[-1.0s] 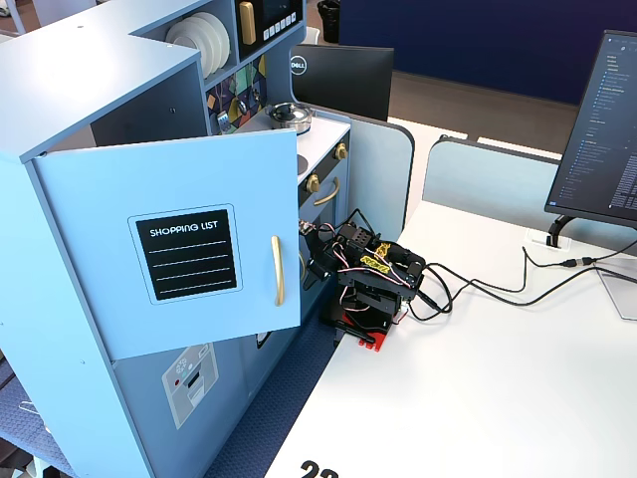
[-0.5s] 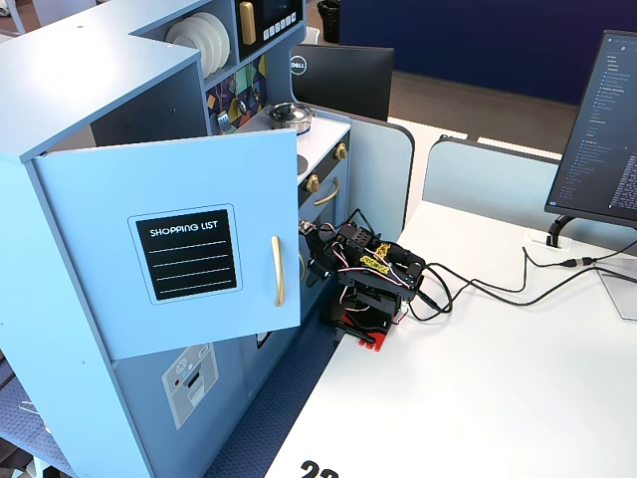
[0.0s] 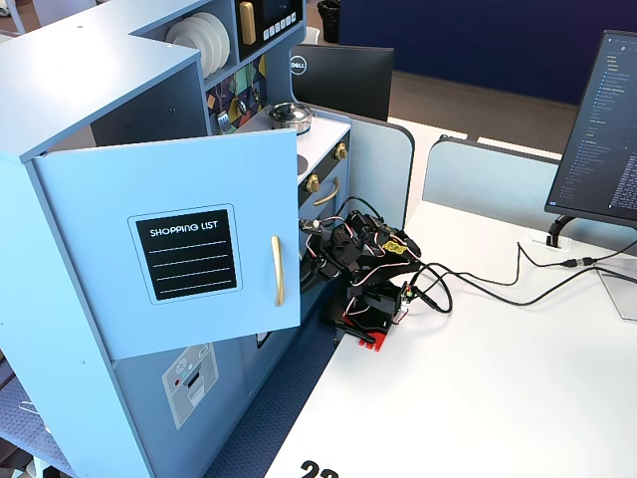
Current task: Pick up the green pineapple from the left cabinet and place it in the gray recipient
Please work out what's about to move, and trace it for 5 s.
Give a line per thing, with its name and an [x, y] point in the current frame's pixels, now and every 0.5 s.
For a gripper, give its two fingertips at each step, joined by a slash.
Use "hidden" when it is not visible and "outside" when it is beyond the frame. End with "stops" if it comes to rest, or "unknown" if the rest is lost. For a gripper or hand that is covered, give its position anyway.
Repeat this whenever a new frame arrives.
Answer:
black robot gripper: [293, 294]/[281, 276] [283, 285]/[275, 265] [274, 277]/[270, 255] [265, 269]/[265, 244] [249, 268]/[249, 244] [237, 266]/[237, 243] [226, 264]/[226, 243] [217, 262]/[217, 245] [227, 260]/[227, 244] [253, 242]/[253, 225] [276, 204]/[277, 186]

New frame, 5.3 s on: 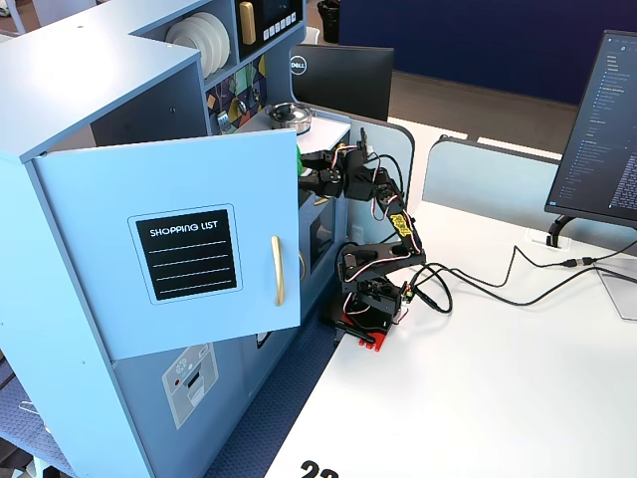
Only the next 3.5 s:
green toy pineapple: [293, 166] [257, 152] [229, 141] hidden hidden hidden hidden hidden
black robot gripper: [290, 181]/[291, 162] [255, 167]/[259, 150] [227, 158]/[233, 142] [224, 167]/[233, 145] [233, 169]/[240, 148] [262, 195]/[264, 181] [297, 245]/[294, 239] [297, 279]/[294, 274]

